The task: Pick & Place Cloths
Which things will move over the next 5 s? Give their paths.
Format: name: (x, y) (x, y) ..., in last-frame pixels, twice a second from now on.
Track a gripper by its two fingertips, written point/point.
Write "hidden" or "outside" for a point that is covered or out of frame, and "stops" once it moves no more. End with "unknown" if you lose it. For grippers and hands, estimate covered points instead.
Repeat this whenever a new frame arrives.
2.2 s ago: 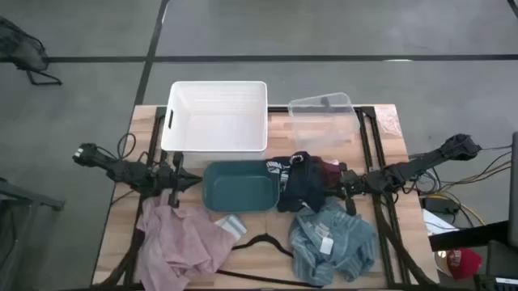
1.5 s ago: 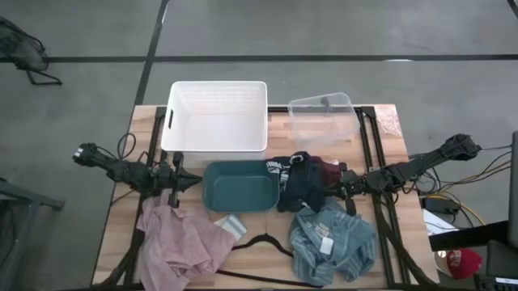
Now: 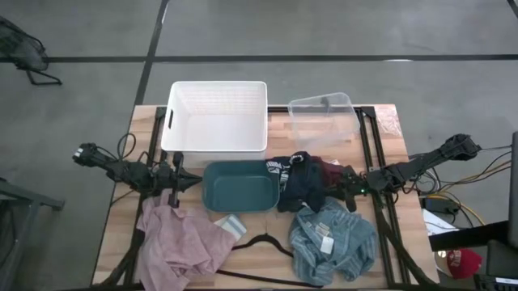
navy beanie with white lettering: (297, 178) (297, 178) (297, 178) (297, 178) (297, 178) (297, 178) (297, 178) (297, 177) (297, 174) (298, 172) (307, 161)
robot's right gripper: (322, 193)/(322, 193) (324, 174)/(324, 174) (322, 176)/(322, 176) (320, 178)/(320, 178) (316, 178)/(317, 175) (304, 188)/(305, 178) (297, 193)/(299, 183) (295, 190)/(296, 188) (298, 174)/(298, 174) (304, 160)/(304, 160) (322, 134)/(322, 134)

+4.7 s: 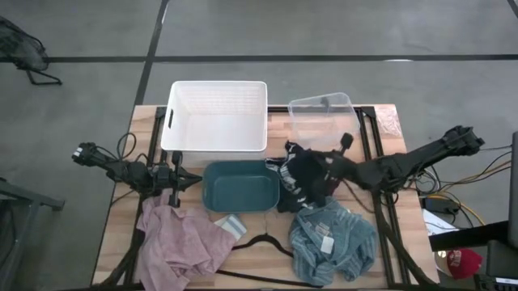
navy beanie with white lettering: (299, 170) (312, 156) (325, 147) (340, 121) (340, 100) (328, 99) (322, 104) (321, 110) (320, 117) (320, 121) (319, 121)
robot's right gripper: (310, 151)/(310, 151) (327, 128)/(327, 128) (335, 119)/(335, 119) (358, 85)/(358, 85) (355, 54)/(355, 54) (334, 59)/(334, 59) (327, 74)/(327, 74) (325, 87)/(325, 87) (328, 98)/(328, 98) (330, 106)/(330, 105) (328, 108)/(332, 103)

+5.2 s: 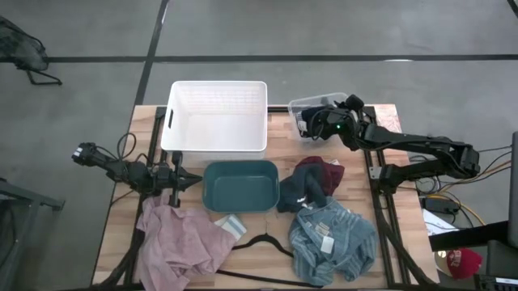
dark teal beanie: (301, 189) (301, 189) (301, 189) (301, 189) (301, 189) (300, 190) (299, 191) (298, 192) (302, 182) (308, 172) (316, 151)
robot's right gripper: (326, 108)/(333, 102) (305, 125)/(310, 117) (303, 162)/(304, 154) (311, 179)/(314, 168) (312, 186)/(317, 174) (308, 192)/(313, 180) (308, 191)/(310, 187) (302, 186)/(302, 185) (307, 174)/(307, 173) (312, 168)/(312, 167) (322, 149)/(322, 149)

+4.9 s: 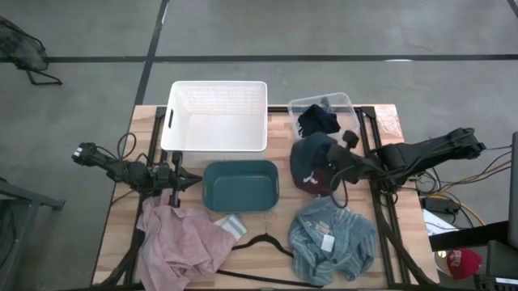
dark teal beanie: (313, 157) (326, 128) (333, 114) (333, 109) (326, 111) (320, 116) (321, 114) (314, 118) stops
robot's right gripper: (319, 154)/(319, 153) (335, 128)/(335, 128) (342, 115)/(342, 115) (340, 109)/(340, 108) (332, 109)/(333, 109) (322, 117)/(323, 117) (325, 113)/(326, 112) (316, 122)/(323, 115) (310, 132)/(317, 124) (313, 163)/(317, 156) (319, 169)/(326, 161)

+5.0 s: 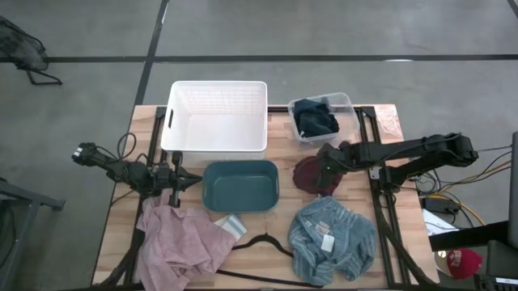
maroon beanie: (318, 175) (318, 175) (318, 175) (315, 175) (312, 175) (307, 173) (299, 164) (294, 141) (309, 106) (322, 105) (327, 110)
robot's right gripper: (319, 169)/(326, 161) (311, 174)/(322, 162) (311, 176)/(321, 166) (309, 173)/(315, 167) (310, 171)/(310, 171) (303, 167)/(303, 167) (298, 159)/(298, 159) (299, 136)/(299, 136) (314, 102)/(314, 102) (327, 103)/(328, 102) (328, 112)/(329, 112)

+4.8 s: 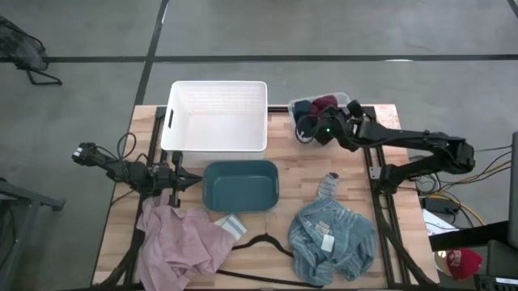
maroon beanie: (325, 113) (329, 105) (330, 96) (326, 105) (326, 108) (329, 106) (335, 108) stops
robot's left gripper: (202, 179)/(202, 180) (202, 179)/(202, 180) (202, 179)/(202, 180) (202, 179)/(202, 180) (202, 179)/(202, 180) (202, 179)/(202, 180) (202, 179)/(202, 180) (202, 179)/(202, 180) (202, 179)/(202, 180) (194, 172)/(194, 173) (203, 186)/(202, 191)
robot's right gripper: (329, 111)/(330, 111) (337, 101)/(338, 101) (335, 91)/(336, 91) (329, 102)/(329, 102) (320, 106)/(328, 102) (307, 106)/(322, 97) (283, 145)/(292, 131) (281, 171)/(284, 158) (281, 177)/(282, 168) stops

